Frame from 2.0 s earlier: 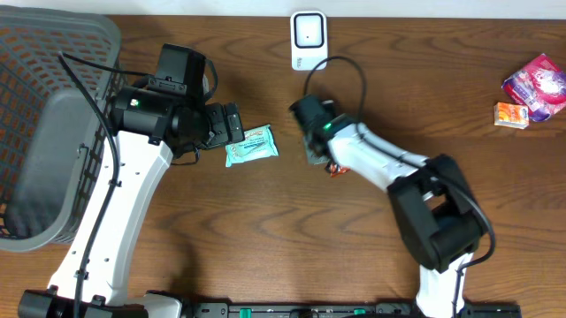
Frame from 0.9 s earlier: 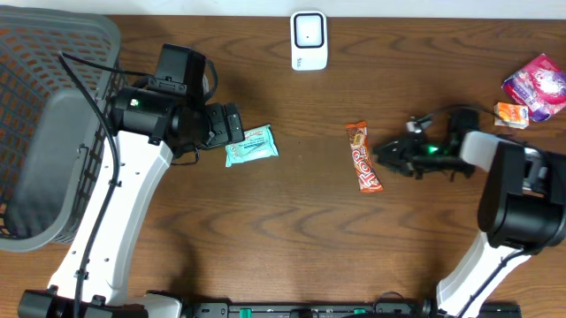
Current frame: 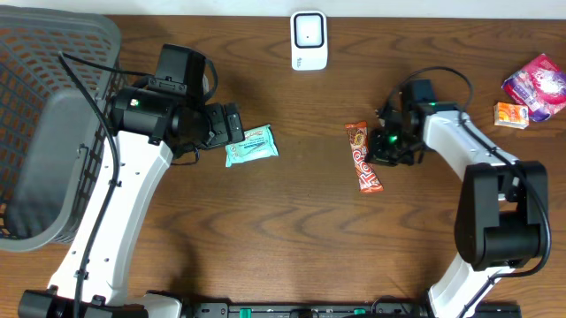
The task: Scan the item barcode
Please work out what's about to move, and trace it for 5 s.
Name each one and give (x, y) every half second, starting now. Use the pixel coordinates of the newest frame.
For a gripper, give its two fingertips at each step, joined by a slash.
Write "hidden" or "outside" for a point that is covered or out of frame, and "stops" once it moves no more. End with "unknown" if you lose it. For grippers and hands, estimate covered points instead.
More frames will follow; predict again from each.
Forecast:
orange-red candy bar: (363, 157) (363, 157) (363, 157) (363, 157) (363, 157) (363, 157) (375, 161) (385, 164) (374, 157) (357, 148) (357, 155)
right gripper: (367, 154)/(371, 161) (370, 147)/(379, 152) (356, 143)/(372, 146) (356, 152)/(373, 153) (351, 149)/(370, 150) (348, 155)/(369, 155) (359, 154)/(379, 154) (369, 159)/(388, 158) (360, 168)/(380, 167) (349, 162)/(366, 163) (350, 172)/(366, 173)

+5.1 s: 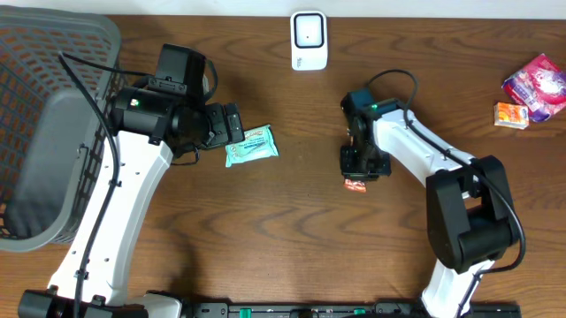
orange-red candy bar: (356, 156) (357, 157) (357, 157) (357, 156) (356, 154) (356, 154) (356, 154) (354, 154) (348, 154) stops
right gripper: (350, 174)/(366, 175) (351, 139)/(367, 141) (349, 139)/(365, 142) (353, 138)/(368, 142) (354, 142)/(373, 147) (344, 158)/(379, 163) (350, 148)/(371, 159) (346, 148)/(361, 158) (341, 148)/(356, 159) (342, 148)/(349, 155) (342, 148)/(349, 155)

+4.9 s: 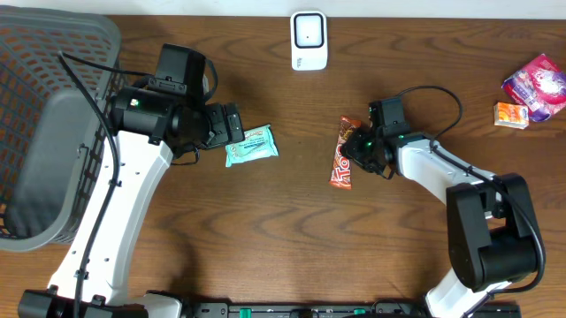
orange-red candy bar: (345, 152) (346, 150) (342, 105) (343, 56) (323, 19) (313, 24) (342, 89) (346, 91) (347, 92) (360, 91) (409, 104)
right gripper: (341, 148)/(349, 155) (347, 148)/(350, 155) (346, 104)/(348, 110) (346, 56)/(348, 64) (329, 15)/(329, 26) (322, 18)/(324, 28) (404, 30)/(419, 48) (359, 51)/(389, 74) (328, 83)/(361, 106) (350, 86)/(366, 98) (413, 85)/(430, 97)

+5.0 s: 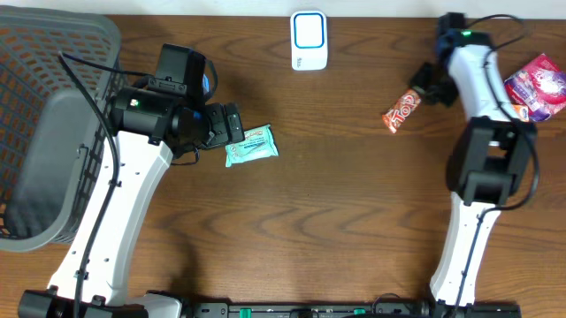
orange-red candy bar: (409, 104) (409, 104) (411, 104) (425, 99) (487, 87) (524, 124) (521, 147) stops
mint-green wipes packet: (251, 147) (251, 147) (251, 147) (251, 147) (251, 147) (251, 147) (251, 147) (251, 147) (248, 148) (257, 147) (294, 138)
right gripper: (414, 85)/(430, 97) (406, 85)/(430, 102) (399, 92)/(423, 107) (407, 96)/(425, 106) (468, 78)/(484, 88) (503, 85)/(522, 99) (427, 79)/(457, 96) (305, 99)/(327, 107) (253, 131)/(263, 138) (267, 139)/(272, 148) (297, 141)/(305, 144)

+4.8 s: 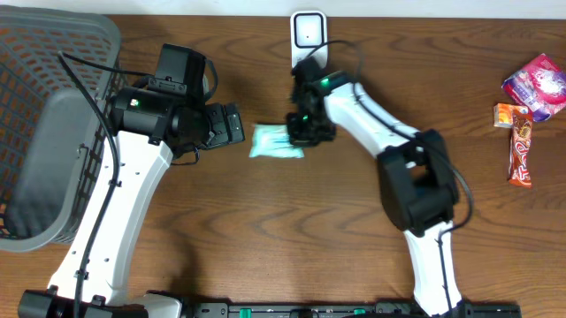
mint-green wipes packet: (277, 141) (319, 132) (351, 125) (347, 128) (343, 132) (343, 132) (348, 127) (345, 130) (341, 133) (337, 136) (345, 143)
right gripper: (291, 135)/(297, 143) (305, 150)/(317, 145) (316, 159)/(333, 144) (312, 147)/(335, 136) (309, 134)/(337, 127) (306, 148)/(327, 136) (313, 142)/(333, 131) (324, 135)/(339, 130) (334, 128)/(345, 130) (345, 121)/(351, 129) (361, 111)/(376, 113)

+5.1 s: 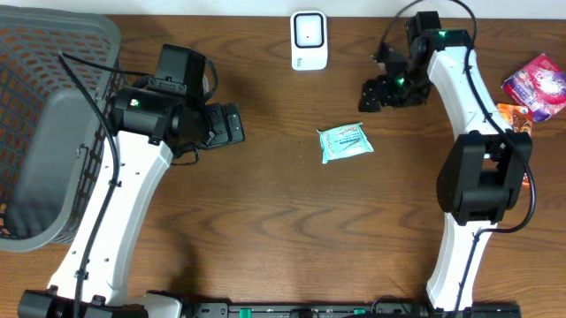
mint-green wipes packet: (345, 143) (345, 145) (333, 162) (333, 162) (321, 153) (317, 71) (314, 21) (335, 26) (382, 46) (465, 90) (515, 117)
right gripper: (361, 108)/(376, 109) (336, 129)/(353, 132) (337, 158)/(351, 157) (333, 157)/(356, 163) (323, 148)/(333, 151) (321, 70)/(326, 77) (319, 22)/(322, 32) (339, 26)/(343, 36) (389, 43)/(395, 54) (482, 77)/(490, 90) (539, 97)/(547, 112)

